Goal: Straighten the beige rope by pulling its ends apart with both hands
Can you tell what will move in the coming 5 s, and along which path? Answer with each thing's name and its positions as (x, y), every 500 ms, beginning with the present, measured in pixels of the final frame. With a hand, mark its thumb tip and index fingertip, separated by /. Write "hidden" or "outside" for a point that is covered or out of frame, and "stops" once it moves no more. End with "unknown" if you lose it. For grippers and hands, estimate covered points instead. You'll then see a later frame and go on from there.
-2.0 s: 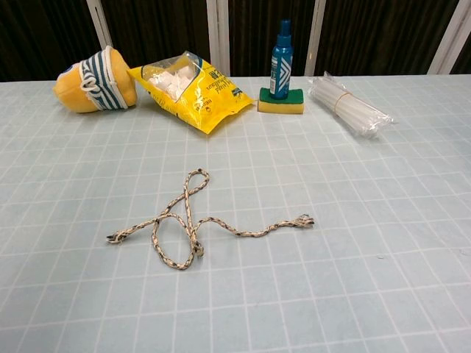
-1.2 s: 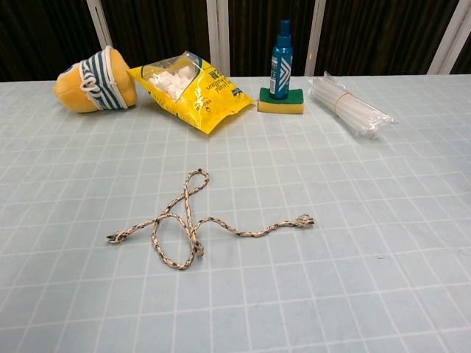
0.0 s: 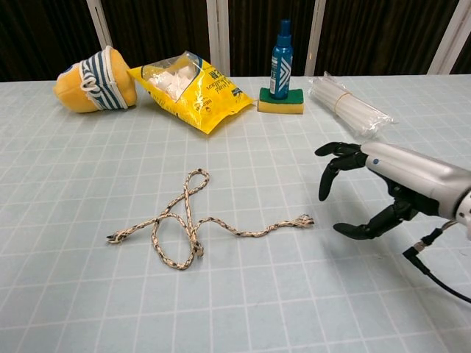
beige braided rope: (201, 223) (201, 223) (201, 223) (201, 223) (201, 223) (206, 222) (219, 216) (231, 211) (238, 208) (240, 207) (241, 206)
left robot hand: outside outside outside outside outside outside outside outside (58, 204)/(80, 164) (110, 234)/(122, 209) (125, 239)/(132, 227)
right robot hand: (334, 227)/(322, 199) (305, 231)/(300, 211) (287, 231)/(285, 214) (282, 229)/(283, 222) (282, 228)/(283, 223) (295, 222)/(296, 216) (327, 199)/(328, 193) (357, 183)/(358, 177) (374, 173)/(375, 168) (379, 170)/(380, 165) (382, 170)/(384, 165)

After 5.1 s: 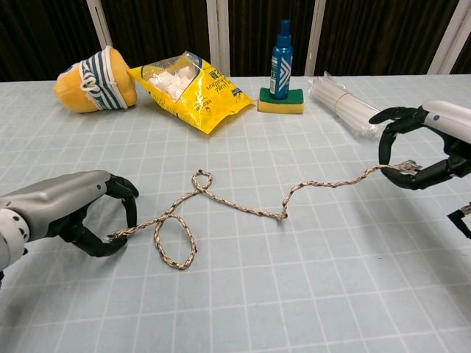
beige braided rope: (241, 206) (244, 207) (244, 203) (241, 188) (229, 171) (233, 162) (235, 175) (236, 175) (238, 182) (237, 193) (235, 209)
left robot hand: (126, 238)/(132, 229) (131, 232)/(135, 227) (117, 217)/(121, 213) (71, 171)/(74, 168) (0, 125)/(0, 121) outside outside outside outside outside outside
right robot hand: (383, 170)/(384, 165) (383, 173)/(384, 168) (390, 170)/(392, 165) (408, 157)/(410, 153) outside outside outside outside outside outside outside

